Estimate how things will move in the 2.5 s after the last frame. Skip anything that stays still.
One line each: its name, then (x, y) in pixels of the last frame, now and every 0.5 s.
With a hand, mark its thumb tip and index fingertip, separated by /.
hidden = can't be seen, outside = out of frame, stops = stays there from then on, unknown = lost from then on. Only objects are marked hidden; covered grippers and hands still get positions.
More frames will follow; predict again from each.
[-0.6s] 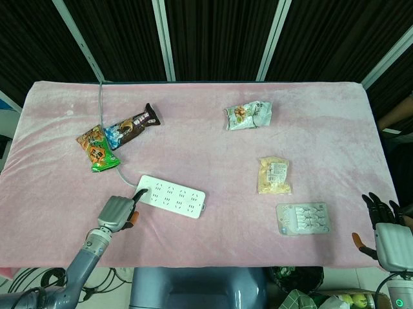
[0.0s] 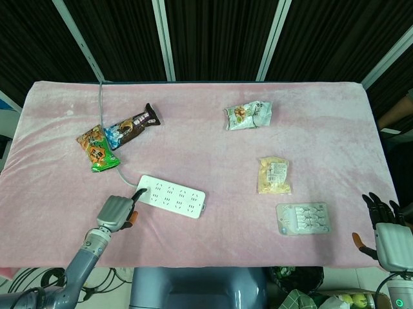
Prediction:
left robot hand: (136, 212)/(146, 189) (136, 212)/(147, 189) (137, 212)/(148, 190) (137, 210)/(147, 186) (112, 210)/(115, 177) (76, 220)/(72, 175)

